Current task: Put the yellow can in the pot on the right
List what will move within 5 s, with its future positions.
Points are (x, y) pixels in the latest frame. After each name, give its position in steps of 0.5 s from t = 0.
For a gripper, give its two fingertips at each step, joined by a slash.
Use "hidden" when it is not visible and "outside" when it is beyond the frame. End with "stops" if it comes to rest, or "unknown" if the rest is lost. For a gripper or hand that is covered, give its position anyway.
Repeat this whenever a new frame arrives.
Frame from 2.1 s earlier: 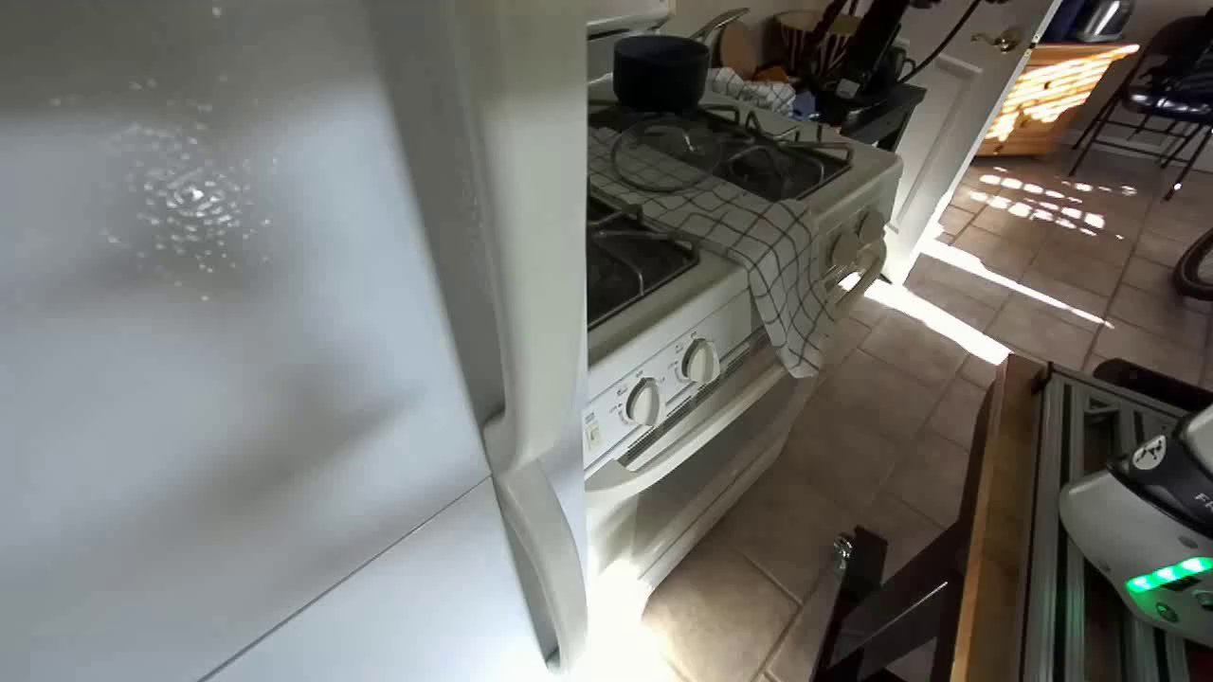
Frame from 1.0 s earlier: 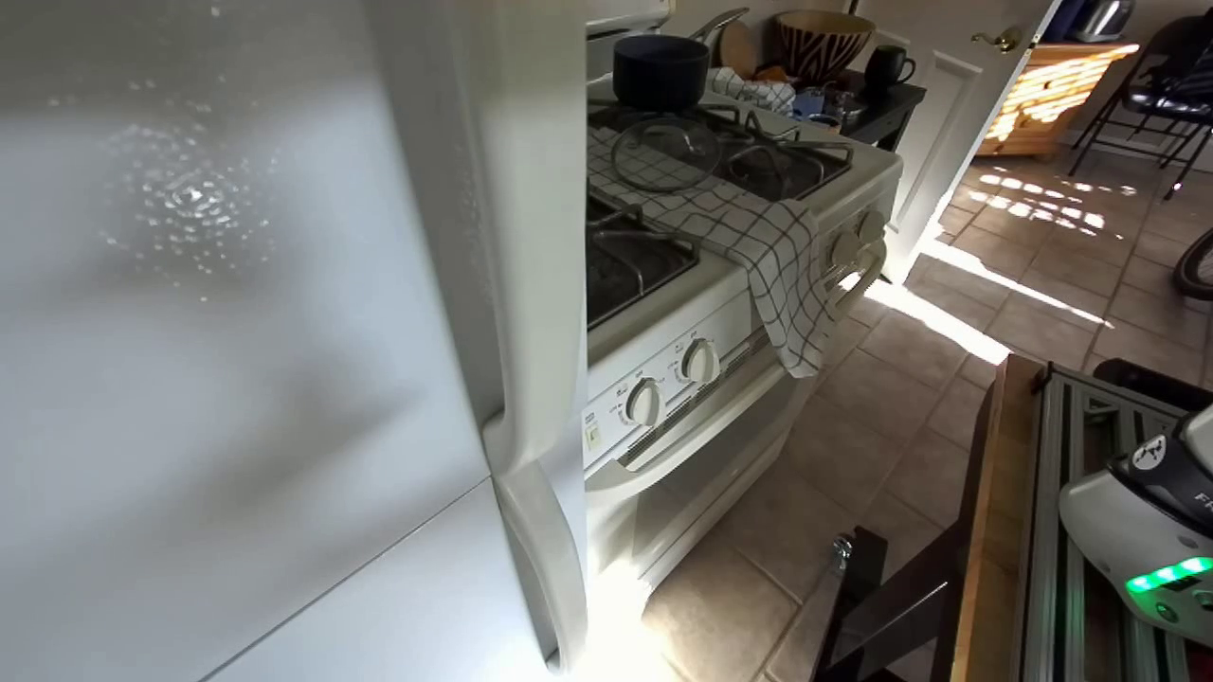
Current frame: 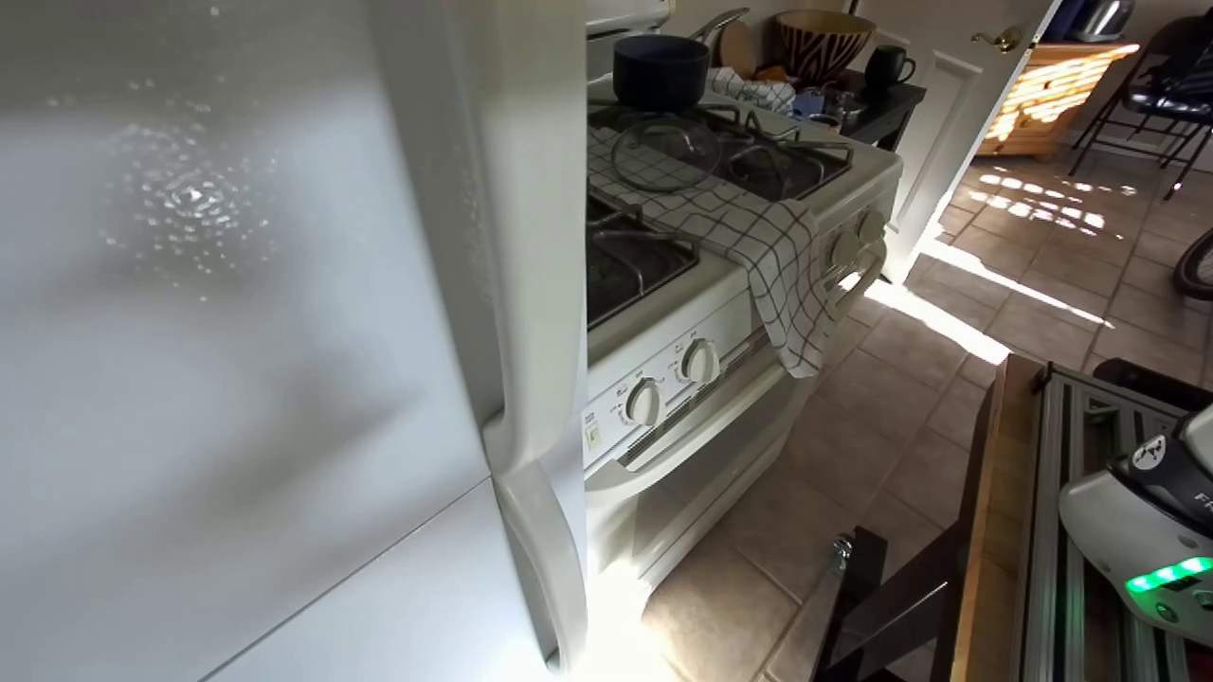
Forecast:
gripper: outside outside outside/(536, 15) outside/(534, 10) (552, 30)/(514, 46) (552, 41)/(509, 52) (559, 49)/(514, 58) (556, 57)/(516, 65) (549, 60)/(519, 67) (537, 5)/(507, 15) outside

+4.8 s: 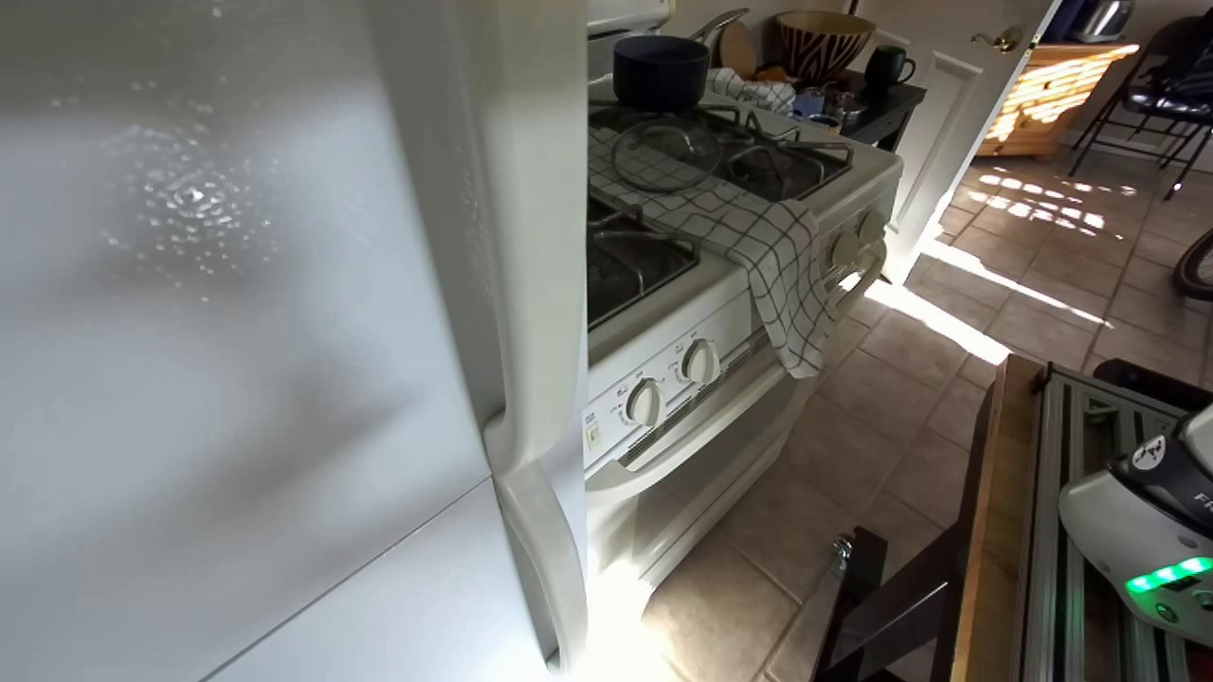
yellow can with blue label: hidden (609, 16) (675, 2) (664, 11) (661, 24) (669, 21) (661, 24) (668, 24) (678, 23) stops

